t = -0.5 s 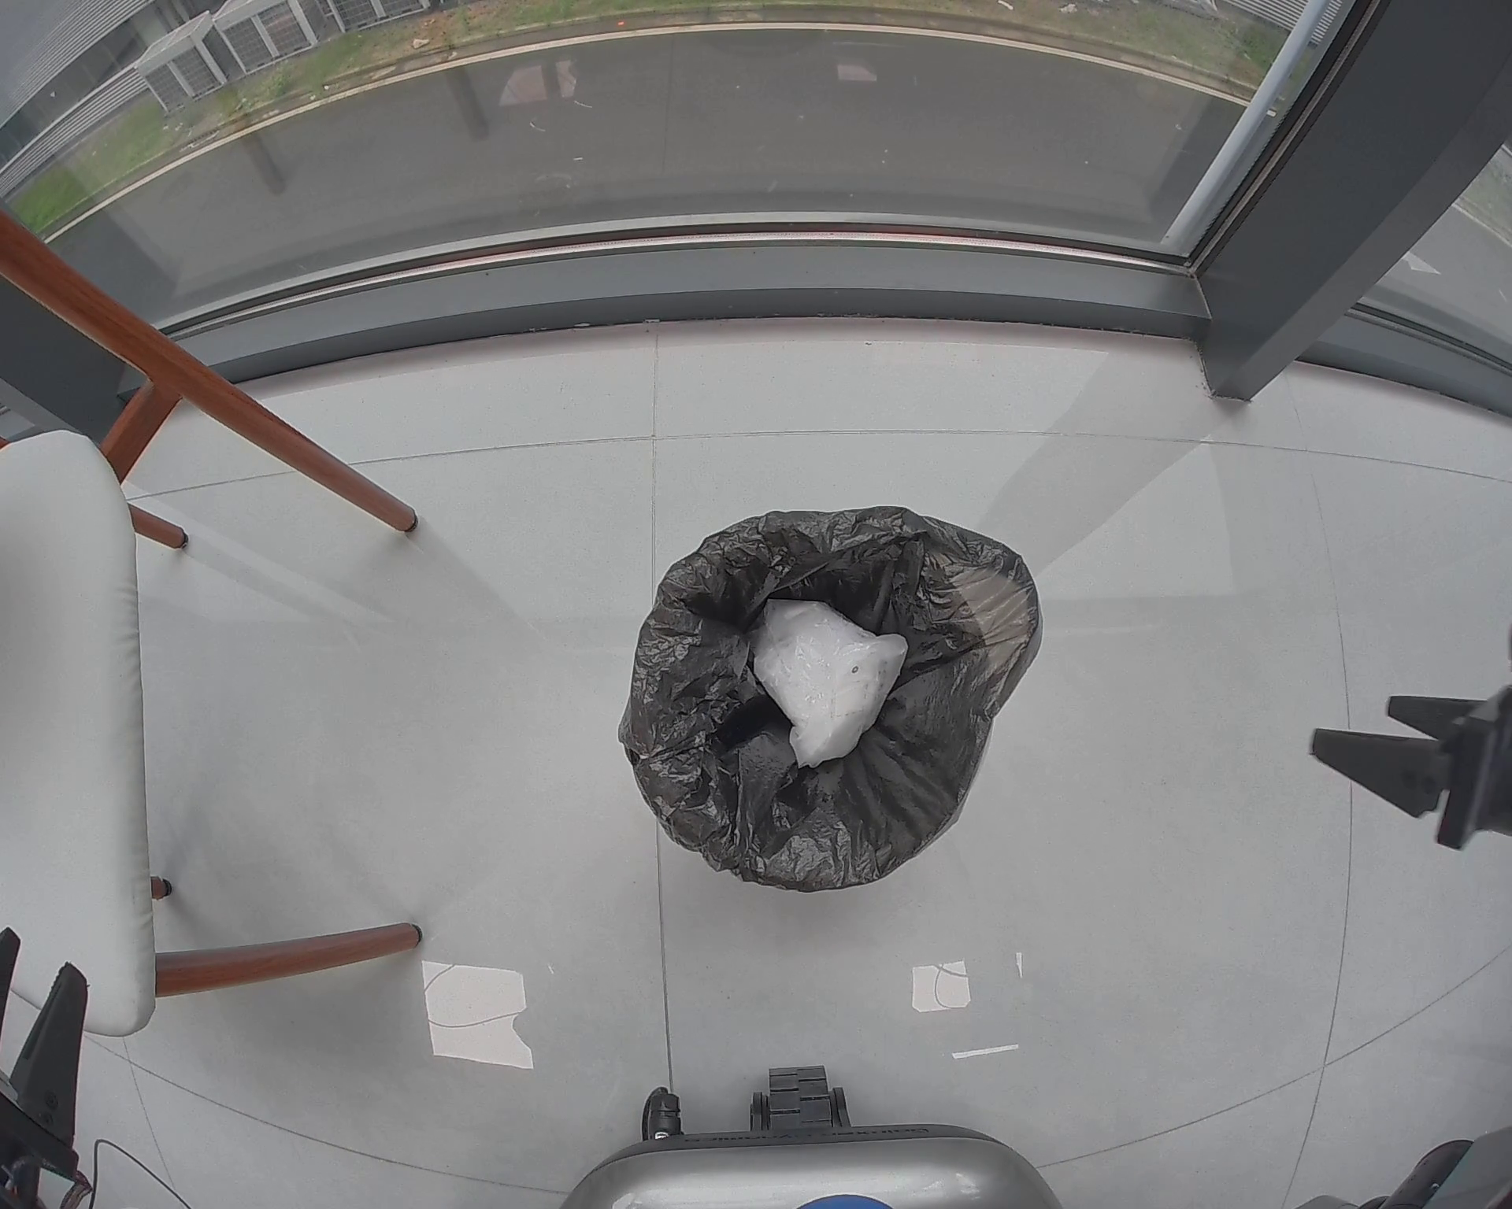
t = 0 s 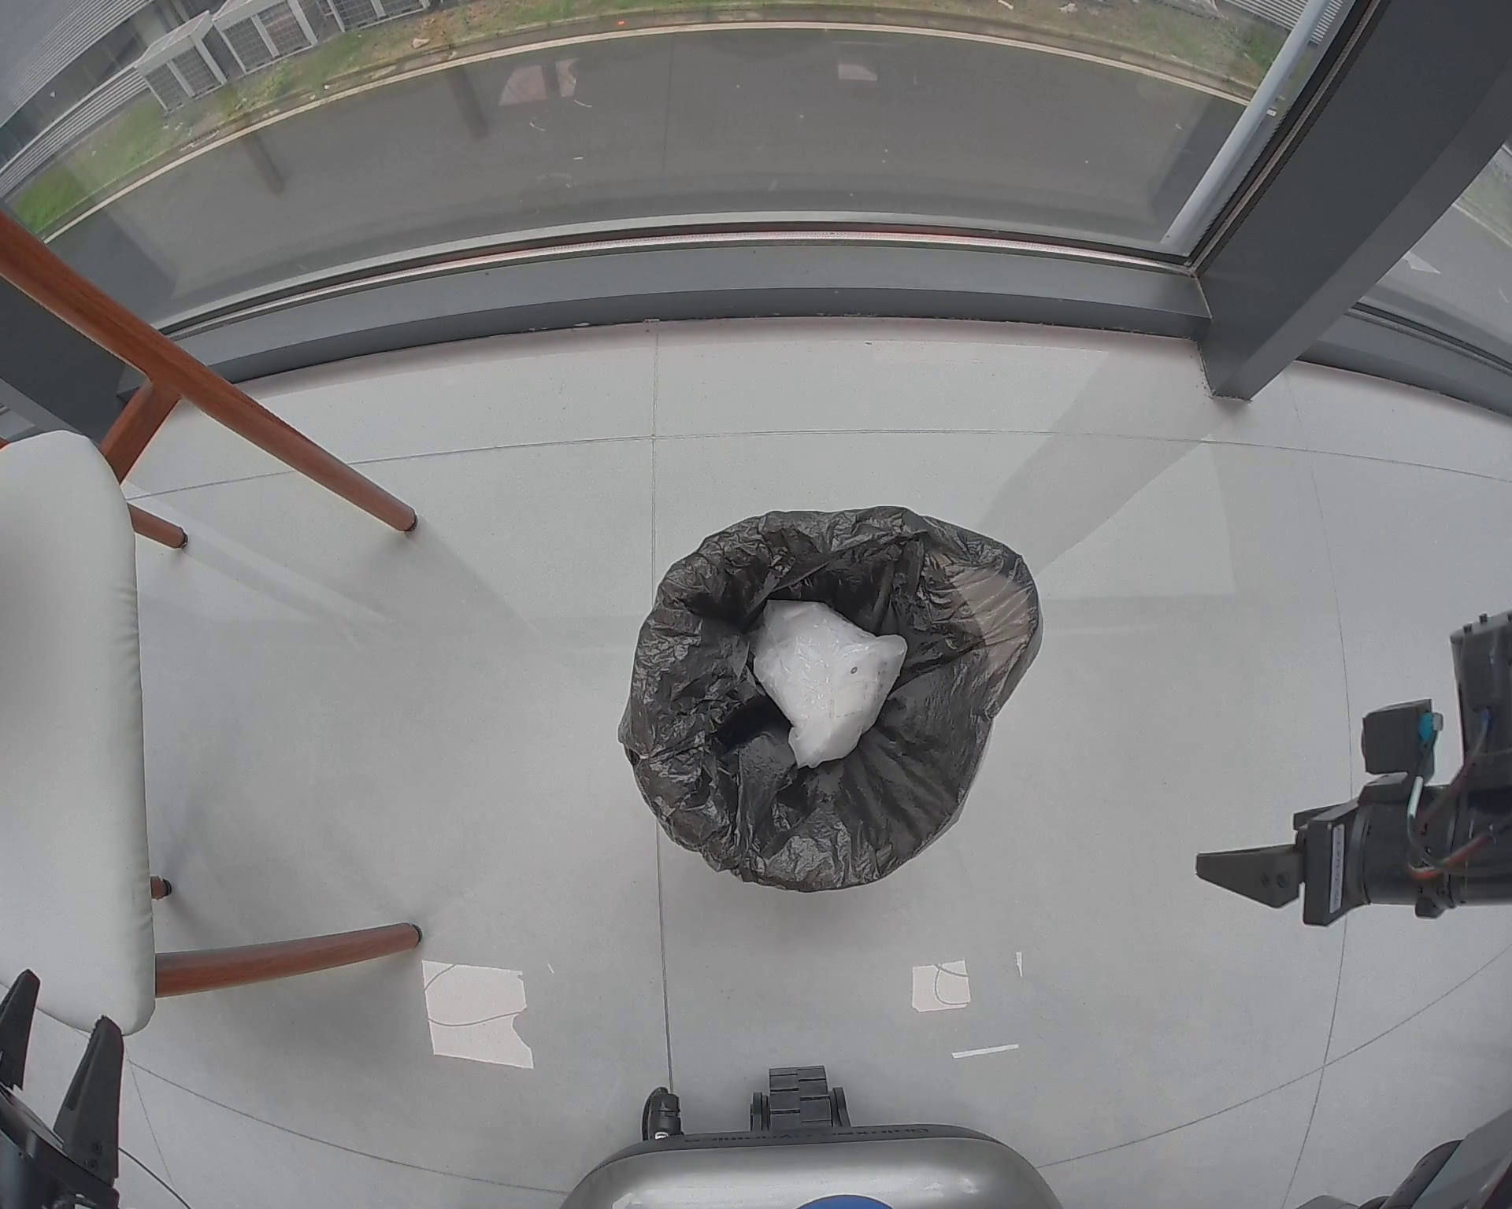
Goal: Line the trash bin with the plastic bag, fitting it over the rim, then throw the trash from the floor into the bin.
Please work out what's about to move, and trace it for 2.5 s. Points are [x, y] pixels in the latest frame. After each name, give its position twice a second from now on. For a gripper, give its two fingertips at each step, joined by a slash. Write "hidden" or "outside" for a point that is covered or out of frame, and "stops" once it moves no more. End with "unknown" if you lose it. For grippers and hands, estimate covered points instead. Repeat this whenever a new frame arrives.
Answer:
robot's left gripper: [32, 980]/[109, 1020] [66, 1006]/[157, 1058] [77, 1018]/[184, 1075] [73, 1016]/[182, 1072] [66, 1015]/[175, 1065] [76, 1018]/[185, 1073]
robot's right gripper: [1205, 861]/[1298, 822] [1350, 964]/[1423, 895] [1389, 1031]/[1471, 966] [1422, 1011]/[1502, 956] stops

